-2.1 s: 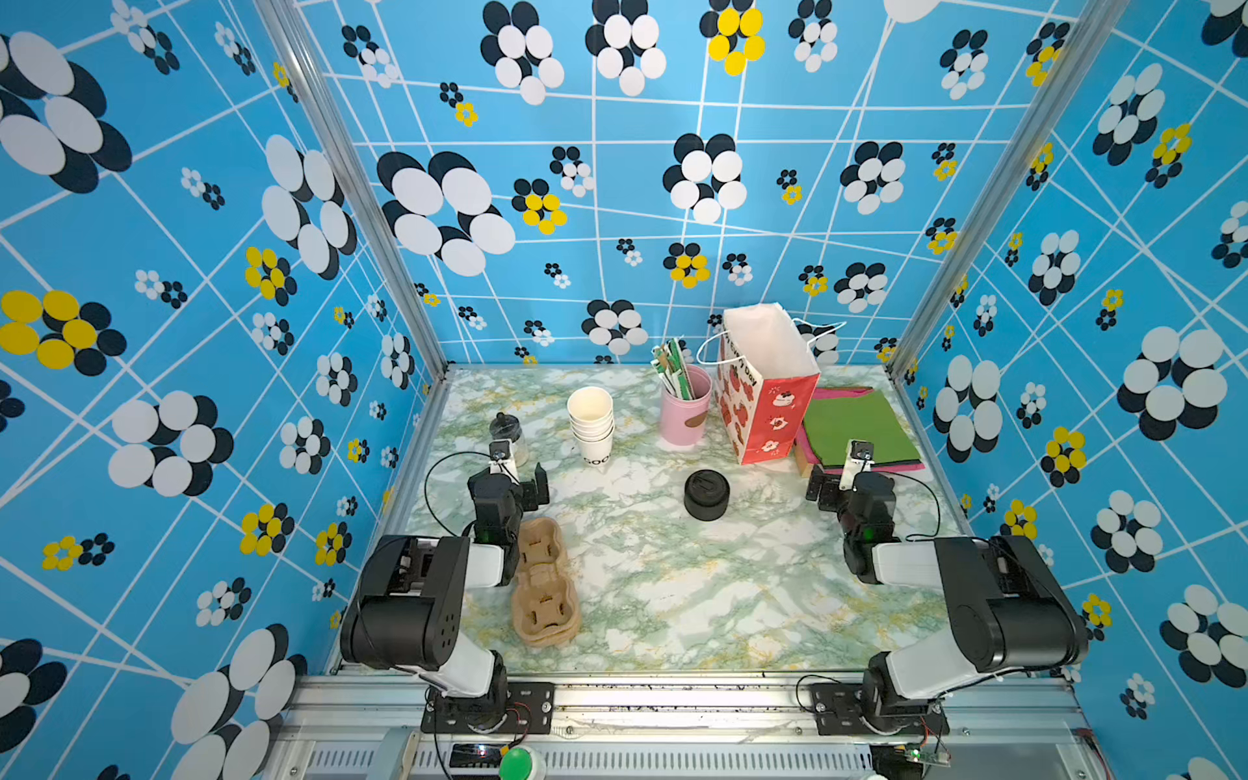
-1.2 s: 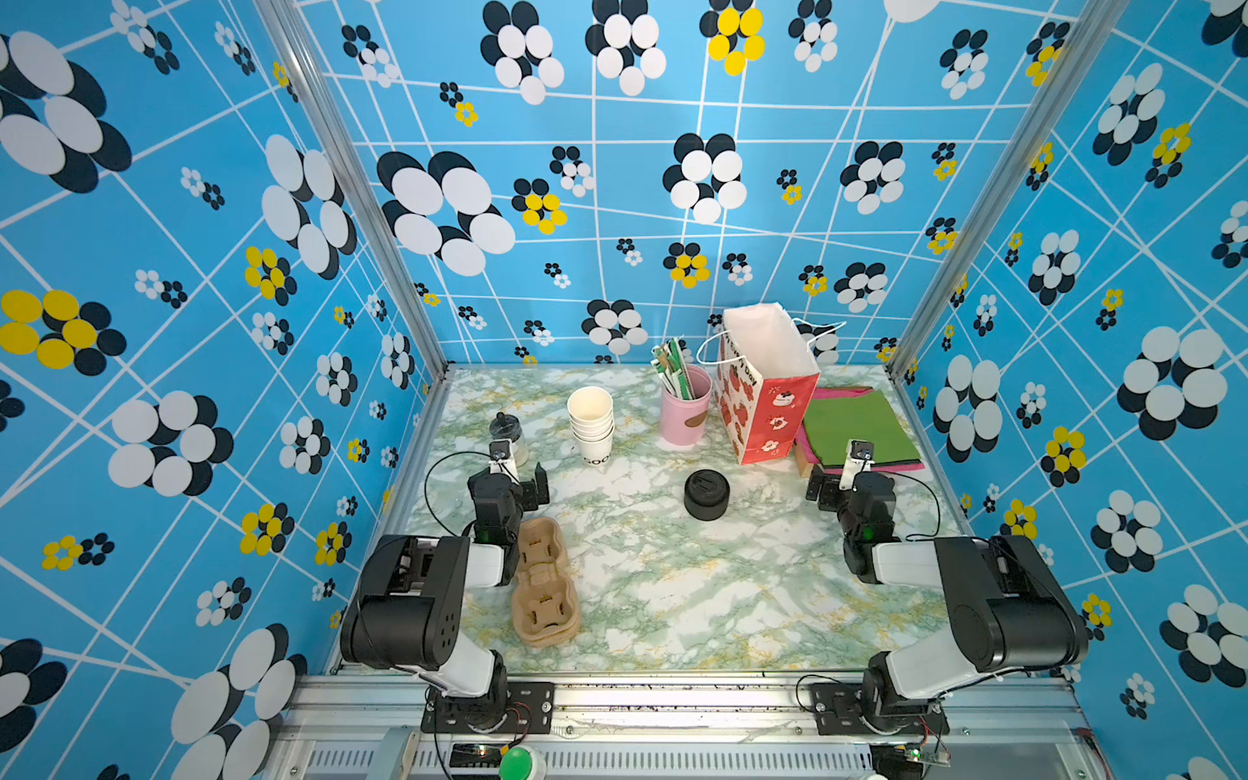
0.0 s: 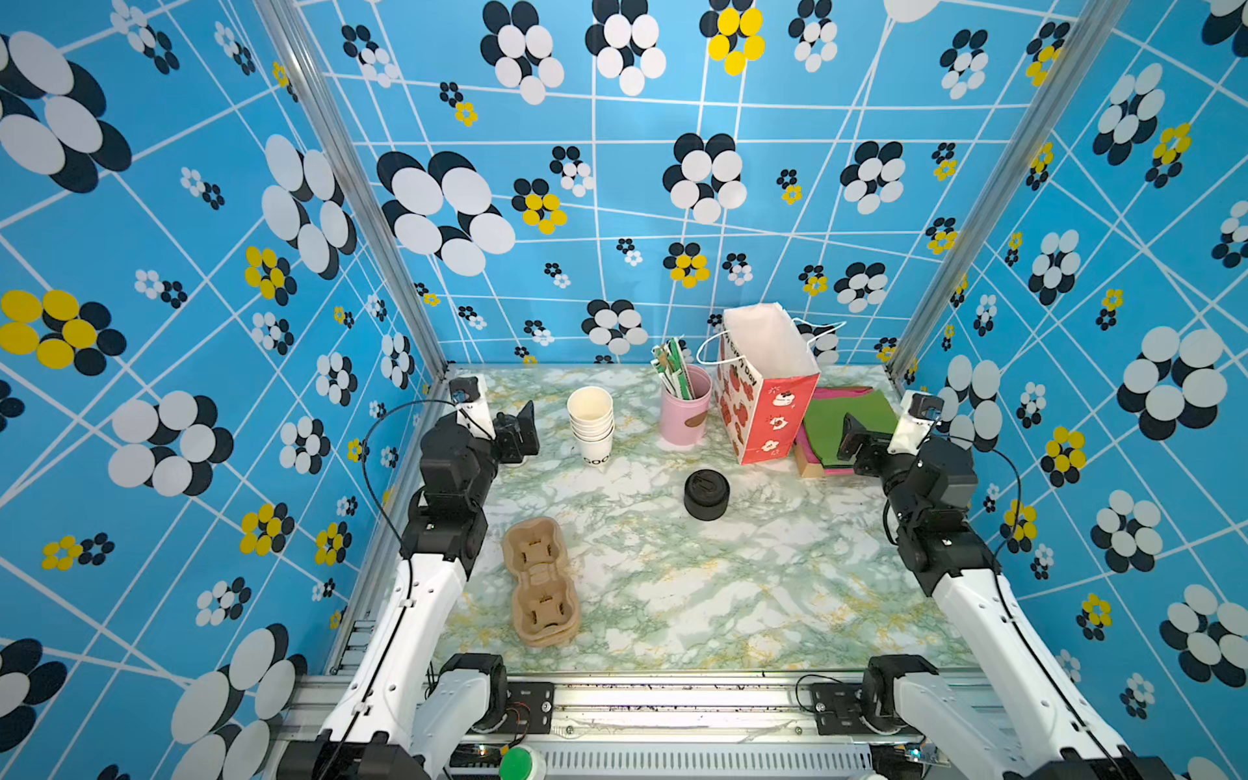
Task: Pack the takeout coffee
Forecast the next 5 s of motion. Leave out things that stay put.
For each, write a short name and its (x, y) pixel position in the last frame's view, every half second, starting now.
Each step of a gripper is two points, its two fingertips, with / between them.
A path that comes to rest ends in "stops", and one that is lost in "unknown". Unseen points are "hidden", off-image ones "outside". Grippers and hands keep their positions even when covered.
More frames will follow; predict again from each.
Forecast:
white paper cup: (591, 417) (591, 417) (591, 417) (591, 417) (591, 417) (592, 418) (595, 419) (597, 421) (595, 409) (593, 396) (598, 391)
robot's left gripper: (475, 407)/(531, 406) (525, 428)/(567, 424) (535, 412)/(566, 399) (552, 406)/(575, 395) (562, 411)/(579, 403) (569, 416)/(578, 412) (572, 415)/(575, 413) (573, 414)/(574, 413) (572, 411)/(573, 410) (567, 399)/(568, 398) (557, 380)/(558, 380)
robot's right gripper: (847, 417)/(902, 426) (751, 418)/(801, 399) (684, 451)/(729, 421) (683, 461)/(726, 431) (673, 468)/(714, 438) (669, 465)/(710, 435) (665, 468)/(706, 440) (655, 469)/(698, 449) (640, 450)/(684, 438) (634, 441)/(678, 431) (647, 416)/(694, 405)

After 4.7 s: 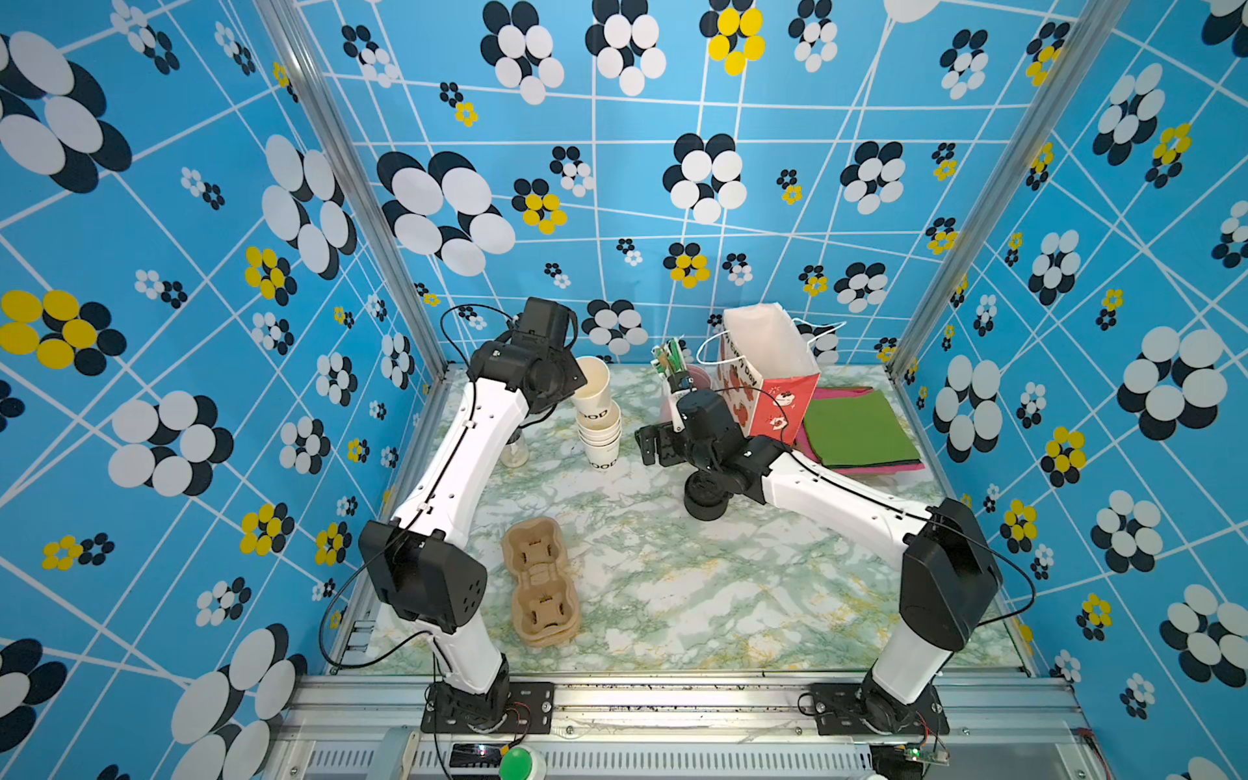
white paper cup: (591, 386) (603, 395) (617, 412) (642, 465) (666, 518) (681, 551) stops
robot's left gripper: (562, 387)/(563, 386) (560, 384)/(561, 383) (585, 411)/(587, 410) (612, 471)/(614, 471) (642, 520)/(643, 520) (651, 542)/(653, 542) (657, 549)/(658, 549) (650, 550)/(664, 549) (603, 505)/(648, 506) (568, 505)/(620, 519) (588, 527)/(632, 555)
robot's right gripper: (636, 435)/(681, 424) (657, 414)/(705, 402) (693, 426)/(743, 411) (718, 444)/(769, 432) (734, 467)/(785, 456) (744, 486)/(795, 479) (744, 491)/(794, 484) (739, 495)/(789, 488) (720, 484)/(769, 471) (699, 495)/(742, 472) (690, 497)/(728, 473)

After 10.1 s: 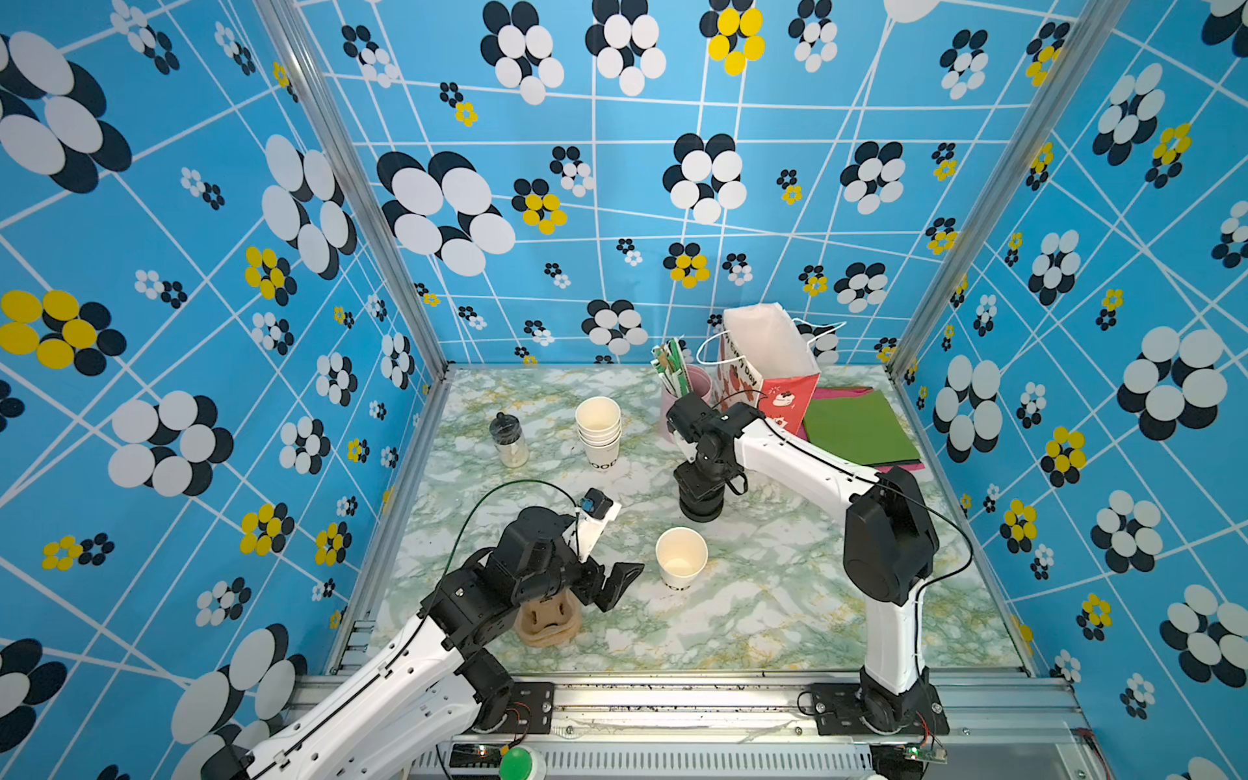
black cup lid: (700, 486) (700, 486) (700, 488) (700, 488) (703, 476) (704, 470) (692, 522) (687, 542) (683, 549) stops
robot's left gripper: (603, 531)/(642, 567) (605, 528)/(643, 564) (605, 528)/(643, 564) (605, 528)/(643, 564) (605, 528)/(643, 564) (603, 525)/(643, 559) (594, 526)/(636, 555) (589, 522)/(632, 548) stops
robot's right gripper: (689, 492)/(716, 475) (689, 487)/(718, 470) (689, 499)/(716, 483) (690, 497)/(716, 481) (690, 485)/(719, 468) (693, 480)/(723, 462) (682, 536)/(711, 514) (677, 555)/(706, 534) (674, 560)/(703, 539) stops

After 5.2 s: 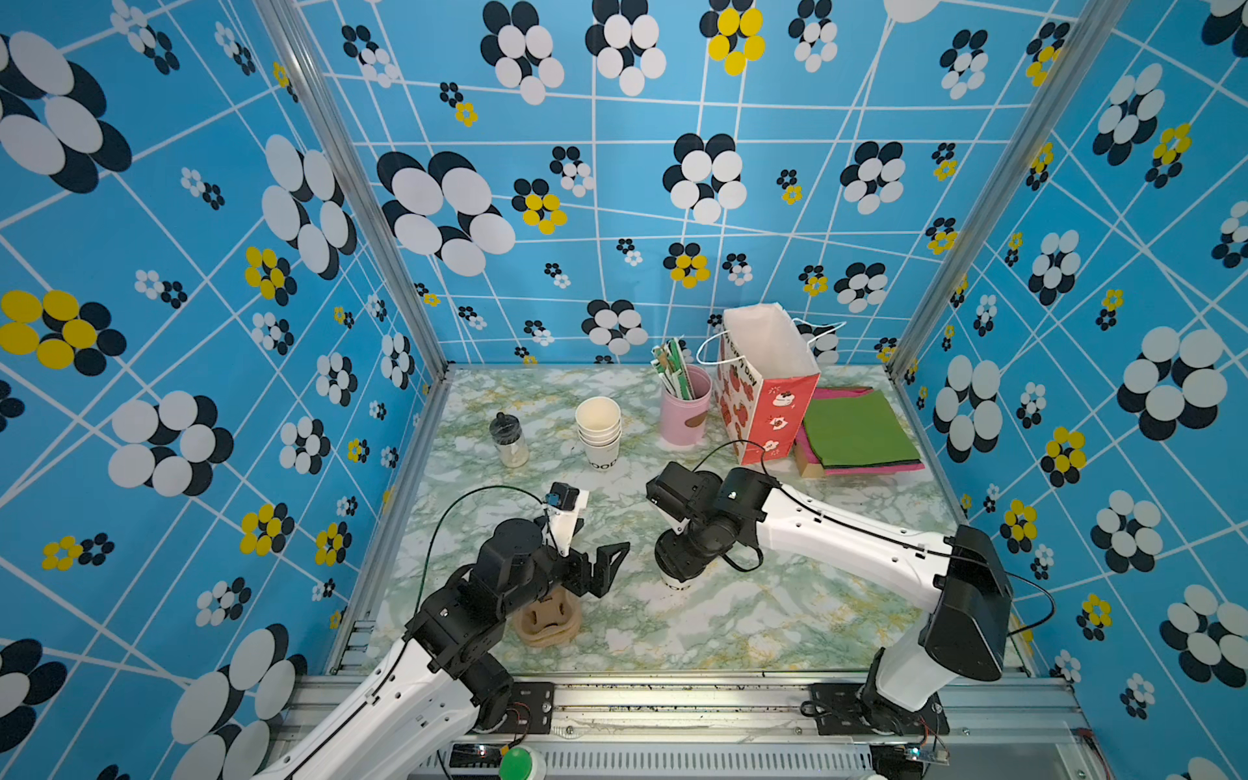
robot's left gripper: (584, 522)/(628, 546) (583, 522)/(627, 545) (583, 523)/(627, 546) (582, 523)/(626, 546) (582, 524)/(626, 545) (583, 522)/(626, 543) (582, 521)/(626, 542) (587, 527)/(631, 544) (609, 537)/(637, 543) (630, 543)/(648, 544) (642, 543)/(655, 544)

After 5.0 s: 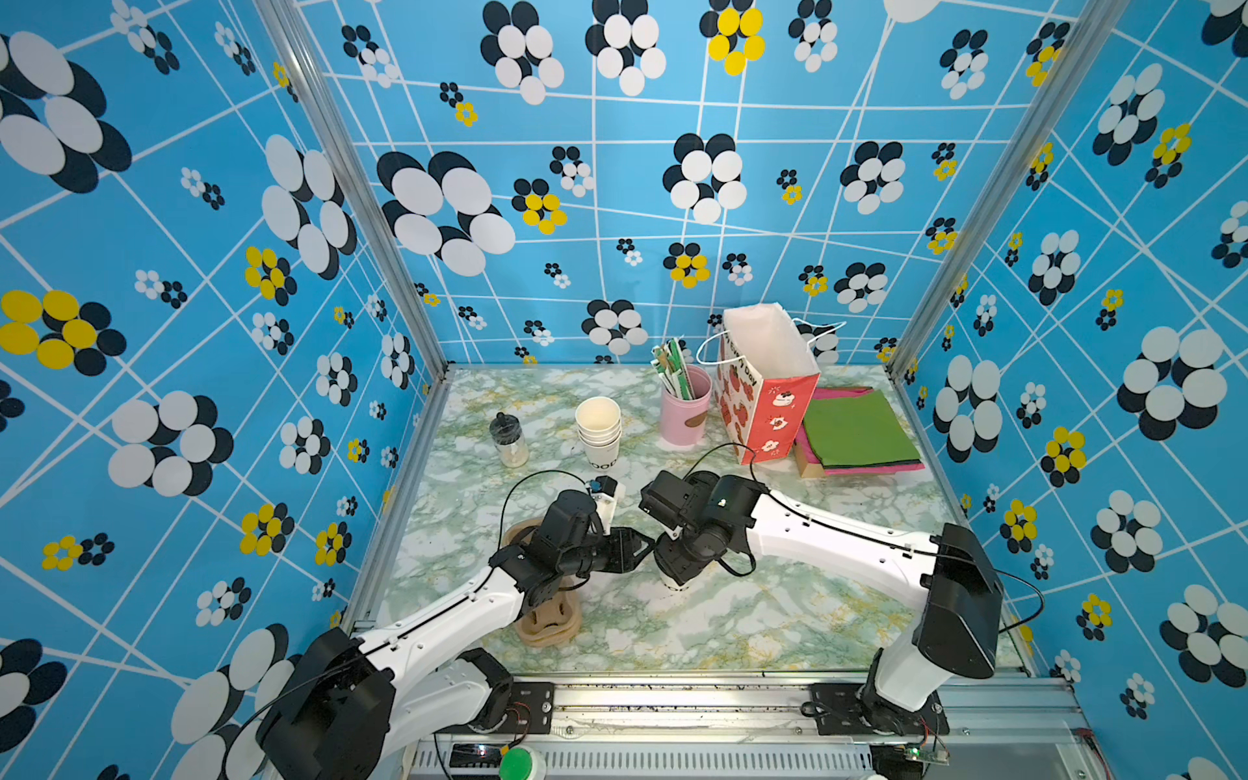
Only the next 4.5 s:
white paper cup: (679, 560) (679, 560) (679, 560) (679, 560) (679, 560) (679, 560) (686, 555) (701, 547) (740, 523) (764, 505)
black cup lid: (679, 554) (679, 554) (679, 554) (679, 554) (679, 554) (679, 554) (687, 547) (704, 539) (744, 514) (769, 495)
robot's right gripper: (670, 571)/(697, 548) (670, 571)/(696, 548) (670, 571)/(696, 548) (670, 571)/(696, 548) (670, 571)/(696, 548) (670, 571)/(696, 548) (672, 568)/(699, 546) (695, 552)/(723, 534) (736, 522)/(766, 511) (760, 500)/(792, 493)

